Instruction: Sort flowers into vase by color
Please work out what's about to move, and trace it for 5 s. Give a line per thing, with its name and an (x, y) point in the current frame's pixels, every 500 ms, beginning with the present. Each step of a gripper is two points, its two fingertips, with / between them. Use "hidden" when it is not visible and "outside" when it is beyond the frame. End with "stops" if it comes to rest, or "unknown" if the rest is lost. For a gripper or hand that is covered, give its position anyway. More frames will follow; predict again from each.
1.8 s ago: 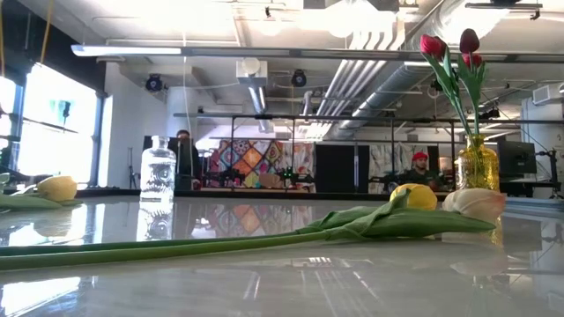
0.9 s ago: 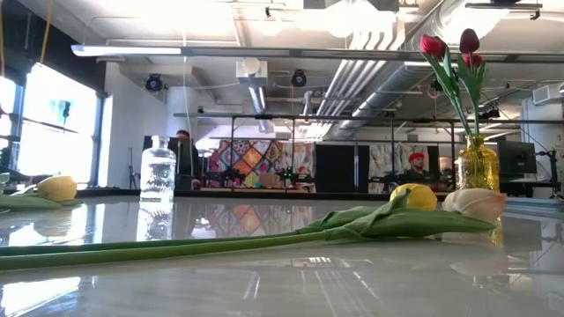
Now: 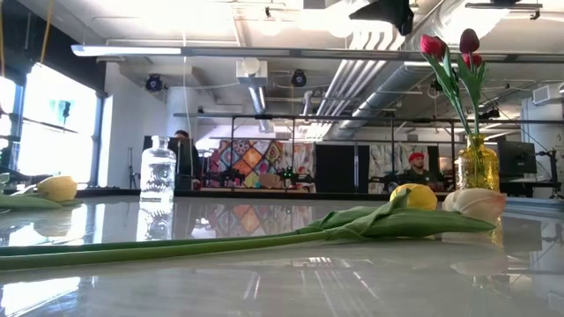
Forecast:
robot's left gripper: outside outside outside outside outside outside outside outside outside (287, 14)/outside (282, 4)/outside
robot's right gripper: outside/(349, 18) outside/(346, 6) outside outside outside/(350, 6) outside/(349, 8) (347, 2)/(347, 2) outside outside (338, 9)/(338, 9) (328, 6)/(328, 6)

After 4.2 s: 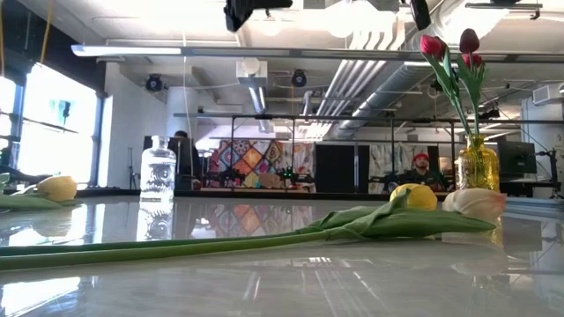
peach tulip: (330, 233) (330, 233) (330, 233) (330, 233) (330, 233) (330, 233) (330, 233) (330, 233) (337, 229) (345, 232) (351, 242)
robot's left gripper: (289, 4)/outside (284, 11)/outside (281, 2)/outside outside outside (199, 9)/outside (197, 46)/(189, 25) (196, 46)/(188, 24) (190, 52)/(181, 32) (194, 60)/(186, 43) (194, 60)/(187, 42)
robot's right gripper: outside (330, 10)/(330, 10) outside outside (324, 54)/(324, 54) (343, 49)/(361, 57) (340, 129)/(409, 148) (339, 216)/(384, 224) (300, 206)/(339, 216) (336, 223)/(370, 228) (415, 221)/(459, 221)

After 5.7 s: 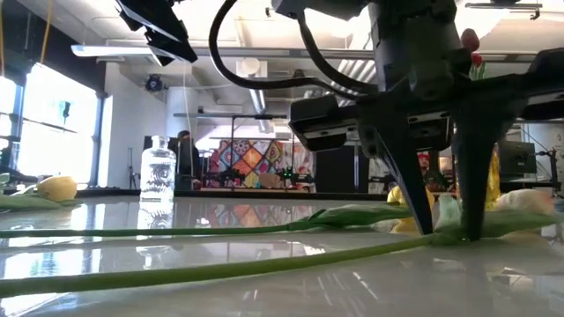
peach tulip: (370, 250) (434, 243) (446, 239) (431, 224) (346, 151) (265, 101) (204, 60) (187, 2) (182, 2) (179, 3) (170, 3)
yellow tulip: (295, 225) (291, 226) (289, 226) (282, 229) (257, 236) stops
robot's left gripper: (195, 59)/(187, 42) (195, 59)/(187, 41) (195, 60)/(188, 41) (194, 59)/(188, 40) (206, 47)/(202, 27) (191, 0)/outside outside outside outside outside outside
robot's right gripper: (435, 232)/(469, 231) (445, 239)/(448, 239) (428, 244)/(453, 245) (422, 225)/(424, 225) (357, 115)/(357, 115) (271, 85)/(271, 85) (210, 52)/(210, 52) outside outside outside outside

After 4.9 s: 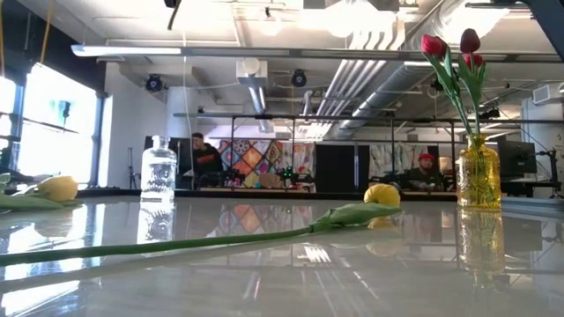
peach tulip: (178, 3) (137, 3) (137, 4) (136, 4) (135, 3) (132, 2) (131, 2) hidden hidden hidden (144, 3)

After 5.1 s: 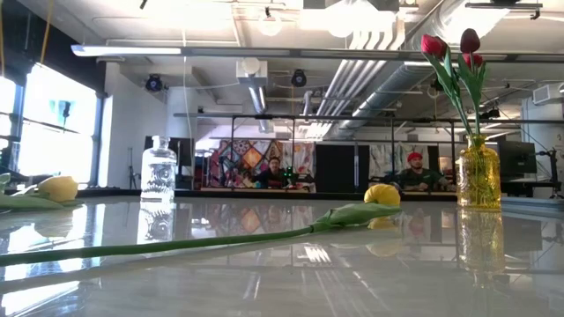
peach tulip: (144, 3) (175, 4) (173, 7) (172, 16) (172, 35) (171, 54) (170, 66) (168, 75) (167, 85) (170, 99) (173, 108)
robot's left gripper: outside outside outside (182, 24)/(182, 24) (181, 67)/(181, 67) (183, 75)/(183, 75) (183, 71)/(183, 71) (188, 84)/(188, 84) (177, 108)/(177, 108) (173, 115)/(178, 112) (173, 111)/(183, 106)

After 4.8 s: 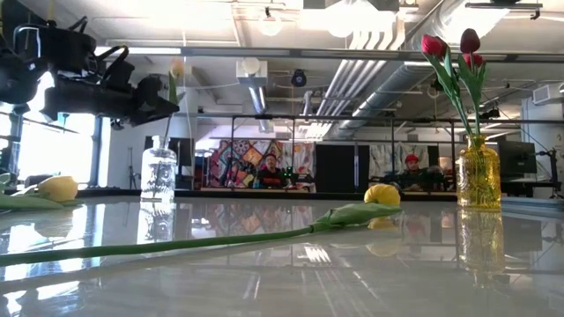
robot's left gripper: (173, 115)/(182, 110) (169, 108)/(179, 103) (170, 104)/(181, 100) (161, 102)/(172, 97) (169, 97)/(178, 86) (200, 64)/(202, 42) (222, 36)/(224, 13) (224, 3)/outside outside outside outside

